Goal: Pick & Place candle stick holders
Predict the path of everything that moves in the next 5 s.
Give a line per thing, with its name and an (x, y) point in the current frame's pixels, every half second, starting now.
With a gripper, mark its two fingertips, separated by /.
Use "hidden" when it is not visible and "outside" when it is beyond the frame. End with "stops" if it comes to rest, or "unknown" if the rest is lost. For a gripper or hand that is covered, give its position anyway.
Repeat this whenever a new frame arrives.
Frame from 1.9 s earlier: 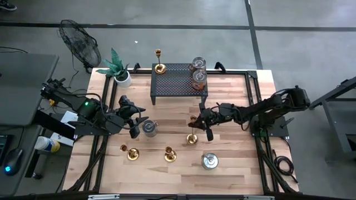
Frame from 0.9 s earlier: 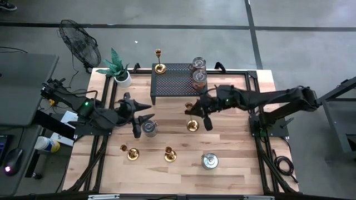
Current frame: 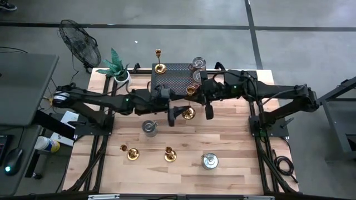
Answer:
tall gold candlestick holder: (189, 104) (189, 103) (189, 102) (189, 101) (188, 99) (182, 89) (178, 76) (174, 66) (172, 63) (171, 60) (170, 57)
robot's left gripper: (188, 96)/(190, 106) (190, 92)/(192, 102) (190, 94)/(192, 98) (191, 96)/(191, 97) (191, 95)/(191, 95) (185, 87)/(185, 88) (178, 69)/(178, 69) (176, 60)/(176, 60) (172, 57)/(172, 57) (169, 54)/(169, 54) (169, 52)/(169, 52)
robot's right gripper: (185, 97)/(185, 97) (185, 96)/(185, 96) (185, 95)/(185, 95) (185, 95)/(185, 95) (185, 96)/(185, 93) (192, 91)/(193, 84) (204, 87)/(205, 80) stops

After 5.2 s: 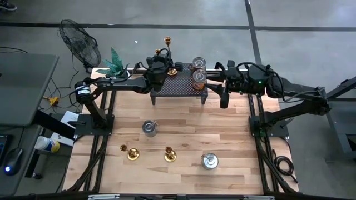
robot's left gripper: (169, 52)/(169, 52) (170, 53)/(171, 54) (171, 54)/(172, 54) (171, 54)/(174, 55) (170, 54)/(174, 56) (166, 54)/(170, 56) (154, 59)/(159, 61) (138, 77)/(143, 80) (138, 98)/(142, 102) (147, 133)/(147, 137) (126, 147)/(127, 150)
robot's right gripper: (204, 84)/(206, 78) (204, 84)/(206, 78) (204, 84)/(206, 78) (204, 84)/(206, 79) (205, 85)/(206, 79) (205, 85)/(206, 79) (205, 87)/(206, 82) (205, 89)/(206, 84) (205, 91)/(206, 85) (205, 93)/(206, 87) (206, 95)/(206, 90)

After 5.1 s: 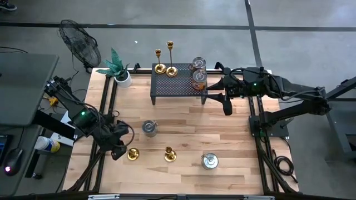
medium gold candlestick holder: (131, 153) (131, 153) (131, 153) (131, 153) (131, 153) (131, 153) (131, 153) (131, 152) (131, 152) (133, 151) (139, 144)
robot's left gripper: (125, 147)/(126, 150) (124, 145)/(124, 145) (120, 145)/(122, 149) (117, 147)/(118, 156) (115, 146)/(117, 154) (123, 146)/(125, 153) (129, 144)/(131, 152) (130, 146)/(132, 151) (132, 148)/(132, 149) (133, 149)/(133, 149) (140, 141)/(140, 142)

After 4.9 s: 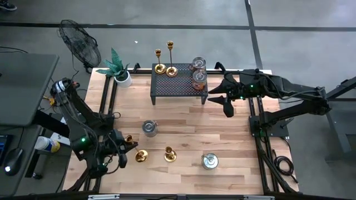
medium gold candlestick holder: (137, 149) (147, 126) (152, 90) (157, 72) stops
robot's left gripper: (138, 143)/(138, 144) (148, 119)/(149, 119) (157, 83)/(157, 83) (161, 67)/(161, 67) (162, 62)/(162, 62) (162, 63)/(162, 64) (161, 65)/(161, 65) (158, 65)/(158, 65) stops
robot's right gripper: (208, 99)/(208, 93) (208, 100)/(208, 94) (208, 95)/(208, 90) (208, 91)/(209, 86) stops

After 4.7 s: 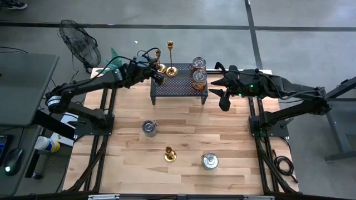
robot's left gripper: (158, 66)/(158, 66) (158, 66)/(159, 67) (159, 66)/(161, 67) (158, 65)/(162, 68) (154, 63)/(160, 69) (152, 76)/(156, 83) (151, 94)/(154, 101) (155, 118)/(157, 126) (160, 133)/(160, 143) (164, 142)/(163, 152) (170, 146)/(169, 155)
robot's right gripper: (209, 89)/(211, 84) (209, 90)/(211, 84) (209, 90)/(211, 84) (209, 90)/(211, 85) (209, 92)/(211, 87) (210, 94)/(212, 88) (211, 99)/(212, 93) (211, 103)/(212, 97) (216, 109)/(215, 104) (219, 114)/(219, 109) (219, 115)/(219, 110)

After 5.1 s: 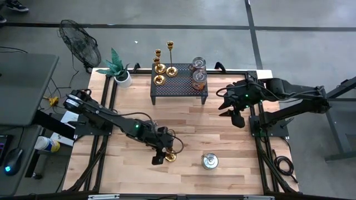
short gold candlestick holder: (170, 154) (170, 154) (170, 154) (171, 154) (173, 156) (179, 136) (178, 114) (175, 95) (168, 87) (165, 84) (165, 85)
robot's left gripper: (171, 146)/(170, 156) (172, 145)/(171, 154) (172, 148)/(171, 153) (172, 150)/(172, 151) (174, 150)/(174, 151) (179, 134)/(179, 134) (180, 108)/(180, 108) (172, 87)/(173, 88) (167, 78)/(167, 79) (164, 76)/(165, 76) (164, 76)/(164, 77)
robot's right gripper: (219, 115)/(219, 110) (219, 115)/(219, 110) (219, 115)/(219, 109) (219, 115)/(219, 109) (219, 115)/(219, 109) (219, 115)/(219, 109) (219, 115)/(219, 109) (219, 113)/(219, 107) (218, 108)/(219, 103) stops

